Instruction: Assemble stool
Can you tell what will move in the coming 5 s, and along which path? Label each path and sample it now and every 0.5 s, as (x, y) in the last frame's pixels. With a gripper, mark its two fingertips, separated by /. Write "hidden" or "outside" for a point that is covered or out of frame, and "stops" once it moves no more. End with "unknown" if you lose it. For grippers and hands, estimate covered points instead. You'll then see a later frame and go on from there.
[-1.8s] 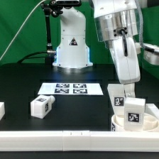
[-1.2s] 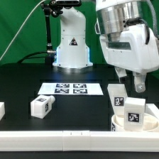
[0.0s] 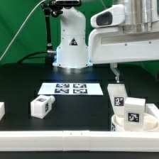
white stool leg: (119, 102) (119, 102) (119, 102) (119, 102) (119, 102) (119, 102) (119, 102) (120, 102) (122, 101) (124, 101) (125, 102)
white stool leg: (134, 116) (134, 116) (134, 116) (134, 116) (134, 116) (134, 116) (135, 116) (135, 116) (134, 116) (133, 116) (131, 115)
gripper: (124, 82)/(156, 80) (125, 83)/(155, 79) (127, 87)/(146, 80) (127, 90)/(136, 82) (127, 94)/(126, 85) (123, 95)/(123, 86) (122, 94)/(123, 89) (119, 93)/(126, 89) (118, 92)/(131, 90) (117, 92)/(132, 91) (117, 91)/(133, 92)

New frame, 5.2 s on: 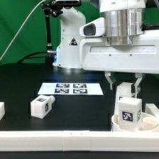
white stool leg: (126, 102) (129, 102) (133, 102) (135, 102) (137, 102) stops
white stool leg: (130, 115) (127, 114) (124, 114) (123, 113) stops
gripper: (118, 91)/(133, 92) (122, 90)/(133, 93) (127, 89)/(134, 93) (128, 88)/(139, 94) (129, 78)/(149, 82) (130, 78)/outside (132, 78)/outside (134, 80)/outside (135, 82)/(155, 76) (140, 83)/(149, 77) (144, 86)/(141, 80)

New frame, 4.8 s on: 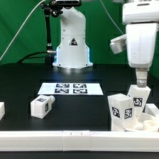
white stool leg: (137, 102) (137, 102) (137, 102) (137, 102) (135, 102) (135, 102) (136, 103) (137, 103) (140, 103) stops
white stool leg: (122, 112) (122, 112) (122, 112) (122, 112) (122, 112) (121, 111) (121, 111) (118, 108) (116, 104) (116, 103) (116, 102)
round white stool seat: (136, 126) (136, 126) (136, 126) (135, 126) (134, 125) (134, 124) (135, 125) (135, 125) (134, 122) (133, 121) (133, 120)
gripper: (144, 86)/(144, 79) (141, 89)/(135, 82) (136, 95)/(132, 87) (135, 93)/(133, 89) (130, 93)/(134, 89) (126, 93)/(138, 90) (126, 92)/(141, 91) (130, 91)/(145, 91) (136, 90)/(150, 91) (139, 90)/(148, 92) (143, 89)/(147, 93)

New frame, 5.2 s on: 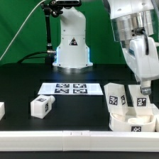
gripper: (143, 89)/(146, 93) (144, 84)/(151, 91) (144, 80)/(155, 86) (142, 77)/outside (139, 79)/outside (141, 81)/outside (144, 84)/outside (147, 86)/(157, 80) (148, 90)/(146, 83) (147, 93)/(143, 86) (144, 93)/(143, 89)

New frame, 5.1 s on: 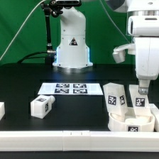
white stool leg: (140, 102) (139, 102) (141, 102) (143, 101) (143, 101) (146, 101) (147, 101) stops
white stool leg: (116, 101) (115, 101) (116, 101) (116, 101) (116, 101) (118, 99) (118, 98) stops
gripper: (144, 93)/(143, 89) (141, 93)/(144, 89) (139, 92)/(150, 90) (138, 91)/(152, 90) (136, 90)/(152, 90) (140, 89)/(153, 91) (137, 87)/(158, 91) (113, 71)/(142, 72) (113, 72)/(141, 73) (75, 79)/(103, 80) (72, 81)/(100, 82)

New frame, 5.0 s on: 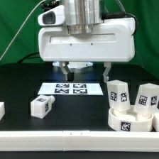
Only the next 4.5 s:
gripper: (72, 81)/(100, 82) (37, 91)/(65, 93) (38, 91)/(65, 93) (24, 93)/(48, 96) (23, 96)/(46, 98) (27, 96)/(49, 99) (28, 99)/(50, 102) (29, 103)/(51, 106) (29, 101)/(51, 104) (27, 108)/(49, 111)

